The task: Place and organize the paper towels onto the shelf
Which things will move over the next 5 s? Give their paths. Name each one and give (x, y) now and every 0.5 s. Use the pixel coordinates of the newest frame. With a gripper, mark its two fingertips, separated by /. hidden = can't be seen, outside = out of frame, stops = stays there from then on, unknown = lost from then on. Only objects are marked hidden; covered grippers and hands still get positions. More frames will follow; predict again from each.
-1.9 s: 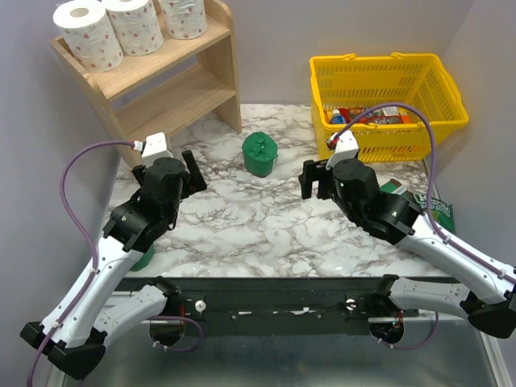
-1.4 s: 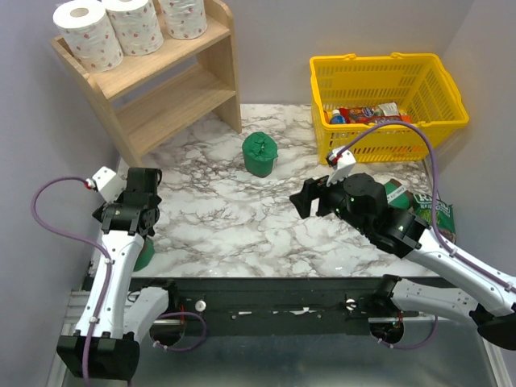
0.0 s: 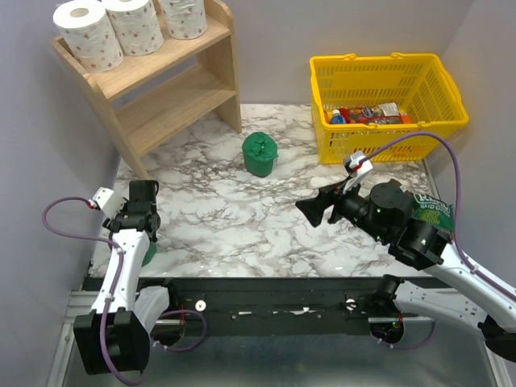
green and brown wrapped paper roll: (138, 244) (181, 222) (235, 219) (235, 219) (235, 219) (236, 219) (251, 196) (250, 185) (243, 187) stops
robot's left gripper: (129, 234)/(137, 222) (179, 212)/(188, 206) (236, 198)/(261, 193) (175, 193)/(199, 179) (148, 219)/(170, 202) (148, 219)/(170, 202) (171, 204)/(196, 195) (209, 189)/(223, 194) (218, 189)/(228, 201) (215, 189)/(225, 203) (210, 190)/(221, 203)
robot's right gripper: (297, 202)/(319, 189) (308, 198)/(330, 185) (304, 204)/(326, 191) (254, 217)/(274, 203) (217, 227)/(237, 213) (219, 224)/(234, 213) (246, 209)/(255, 204) (263, 179)/(266, 174) (263, 186)/(262, 181) stops

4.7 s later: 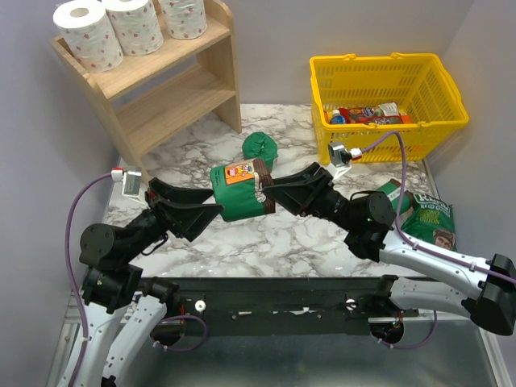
green and brown wrapped paper roll: (243, 190) (243, 191) (244, 191) (242, 190) (239, 182) (225, 149) (209, 107) (210, 91) (214, 82) (209, 87) (206, 90)
robot's left gripper: (214, 190)/(223, 203) (201, 188)/(214, 202) (214, 190)/(222, 201) (219, 189)/(226, 198) (225, 187)/(227, 190) (208, 139)/(217, 141) (223, 107)/(233, 111) (221, 91)/(229, 97) (225, 82)/(232, 90) (212, 73)/(223, 83) (219, 71)/(233, 84)
robot's right gripper: (265, 187)/(264, 181) (265, 188)/(263, 183) (264, 188)/(263, 183) (262, 188)/(260, 183) (268, 190)/(265, 178) (314, 191)/(319, 189) (324, 191)/(337, 186) (327, 189)/(343, 184) (342, 184)/(358, 177) (344, 183)/(361, 176) (337, 182)/(355, 176)

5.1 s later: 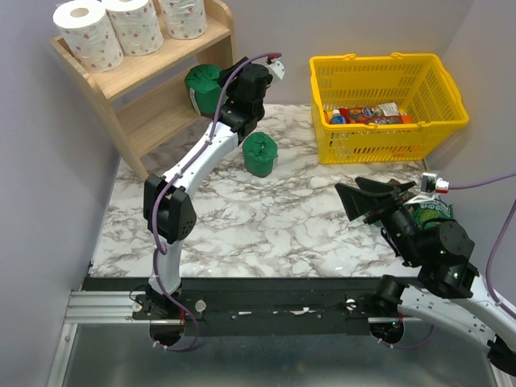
green and brown wrapped paper roll: (206, 90) (205, 89) (205, 84) (206, 76) stops
robot's left gripper: (222, 73)/(235, 86) (229, 96)/(233, 101) (205, 92)/(209, 96) (205, 84)/(210, 88) (229, 91)/(243, 100) (254, 140)/(271, 154) (265, 149)/(279, 163) (262, 146)/(276, 160) (263, 135)/(278, 150) (260, 132)/(276, 147) (259, 141)/(273, 157)
robot's right gripper: (338, 182)/(356, 176) (343, 184)/(359, 177) (343, 184)/(359, 177) (336, 179)/(355, 174) (344, 187)/(359, 181) (359, 197)/(371, 189) (362, 199)/(374, 191) (359, 197)/(373, 190) (356, 196)/(371, 189) stops

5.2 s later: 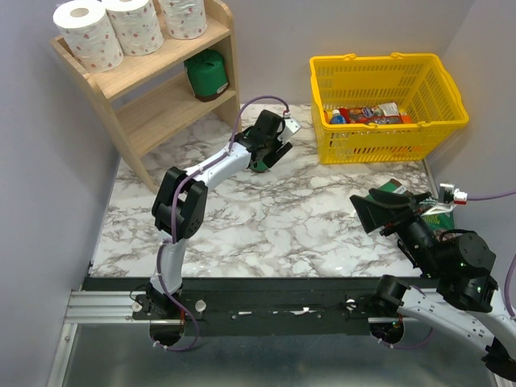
green wrapped paper roll: (256, 150) (255, 151) (234, 140) (200, 109) (177, 102) (172, 102) (173, 101) (173, 95) (173, 91) stops
robot's left gripper: (258, 143)/(271, 158) (259, 145)/(267, 154) (239, 136)/(248, 144) (207, 108)/(217, 116) (184, 94)/(196, 102) (190, 76)/(210, 90) (189, 115)/(201, 125) (173, 113)/(185, 122) (173, 105)/(184, 114) (196, 100)/(214, 111) (198, 124)/(229, 135)
robot's right gripper: (353, 195)/(369, 188) (352, 194)/(369, 187) (358, 195)/(374, 188) (362, 199)/(376, 190) (366, 200)/(380, 191) (368, 199)/(382, 190) (370, 201)/(382, 192) (365, 200)/(378, 191) (359, 194)/(376, 187) (346, 191)/(370, 187) (340, 193)/(370, 183)

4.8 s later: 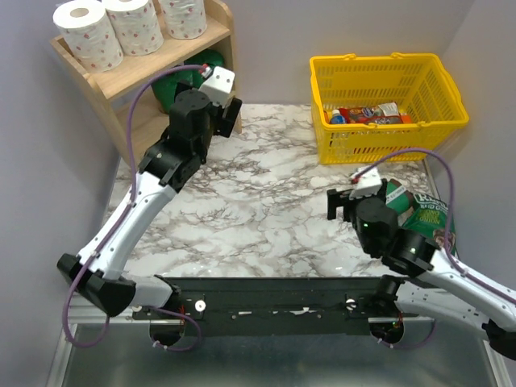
green and brown wrapped paper roll: (388, 200) (388, 200) (389, 200) (384, 198) (374, 195) (272, 187) (251, 195) stops
robot's left gripper: (193, 99)/(225, 111) (192, 152)/(222, 161) (191, 158)/(222, 165) (191, 158)/(222, 165) (190, 158)/(220, 165) (168, 162)/(201, 164) (180, 176)/(211, 182) (215, 165)/(236, 185) (254, 171)/(266, 196) (254, 181)/(265, 203) (252, 190)/(262, 212)
robot's right gripper: (330, 193)/(363, 186) (362, 198)/(386, 187) (367, 207)/(387, 193) (378, 204)/(391, 195) (367, 194)/(380, 188) (273, 179)/(284, 175) (245, 183)/(265, 181) (288, 173)/(313, 169) (328, 198)/(353, 191) (333, 201)/(358, 194) (336, 199)/(362, 192)

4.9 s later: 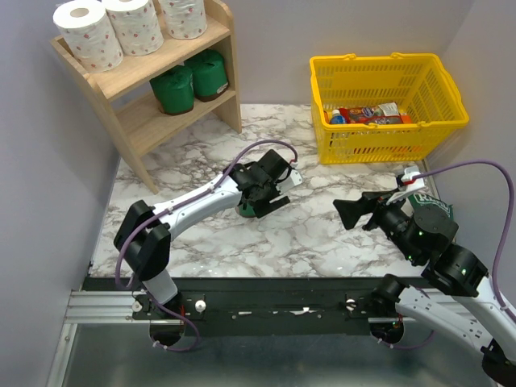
green and brown wrapped paper roll: (250, 195) (250, 195) (245, 192) (197, 151) (164, 123) (154, 117) (146, 116) (143, 116) (137, 113) stops
robot's left gripper: (252, 188)/(263, 210) (255, 189)/(264, 206) (249, 191)/(255, 201) (195, 137)/(205, 146) (174, 121)/(183, 129) (164, 117)/(173, 127) (153, 109)/(168, 122) (173, 113)/(184, 123) (154, 119)/(164, 127) (154, 118)/(164, 126) (214, 127)/(241, 146)

